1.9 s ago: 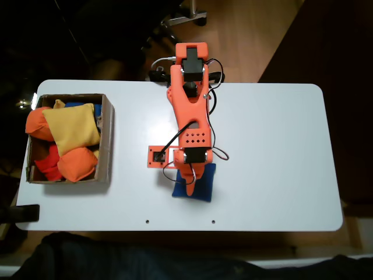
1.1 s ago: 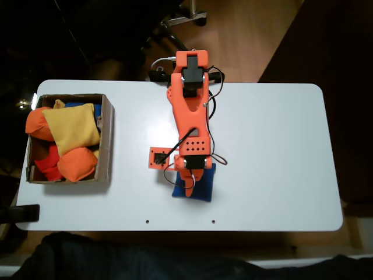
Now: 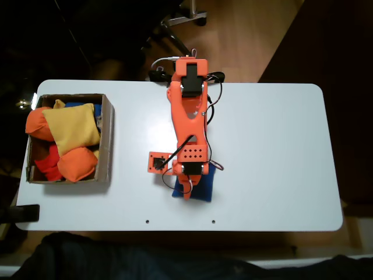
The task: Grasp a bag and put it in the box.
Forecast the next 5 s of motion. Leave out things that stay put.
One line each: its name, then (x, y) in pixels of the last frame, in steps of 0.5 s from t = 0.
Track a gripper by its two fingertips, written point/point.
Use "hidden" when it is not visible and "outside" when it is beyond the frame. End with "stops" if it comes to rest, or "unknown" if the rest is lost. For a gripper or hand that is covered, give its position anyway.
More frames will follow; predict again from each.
blue bean bag: (194, 181) (194, 181) (194, 181) (194, 181) (192, 176) (190, 169) (189, 170) (186, 171) (166, 169) (147, 166) (128, 156)
gripper: (190, 162)/(185, 197) (195, 163)/(192, 198) (194, 163)/(190, 197) (193, 165)/(189, 192) (191, 163)/(189, 180) (189, 161)/(188, 171) (189, 165)/(188, 172) (189, 167)/(187, 175) (175, 169)/(171, 176) (148, 166)/(142, 172) (132, 155)/(125, 160)

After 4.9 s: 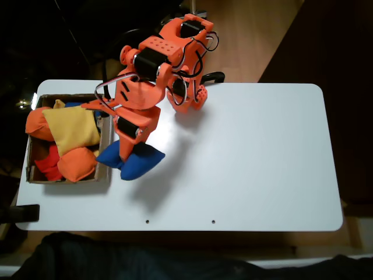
blue bean bag: (132, 159) (111, 144) (77, 124) (54, 116) (46, 121) (46, 128) (48, 134) (50, 139) (50, 145) (49, 151) (48, 153)
gripper: (135, 158)/(128, 162) (115, 145)/(107, 148) (79, 123)/(67, 122) (59, 120)/(47, 119) (50, 125)/(38, 125) (46, 129)/(34, 129) (51, 137)/(40, 138) (53, 142)/(43, 144) (50, 147)/(40, 148) (51, 149)/(41, 150) (53, 149)/(31, 153)

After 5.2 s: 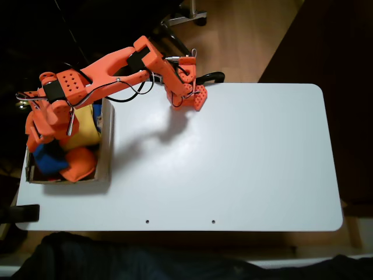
gripper: (59, 149)/(32, 154) (66, 149)/(30, 156) (69, 145)/(25, 153) (78, 143)/(27, 151) (90, 140)/(39, 146) (108, 138)/(63, 142) (130, 136)/(98, 136) (151, 135)/(135, 134) (167, 134)/(160, 133) (176, 138)/(176, 138) (182, 145)/(182, 145)

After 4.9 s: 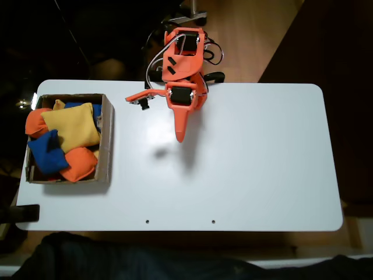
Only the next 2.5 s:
gripper: (181, 143)/(181, 143) (184, 149)/(184, 149) (185, 149)/(185, 149) (186, 145)/(186, 145) (186, 141)/(186, 141) (186, 141)/(186, 141)

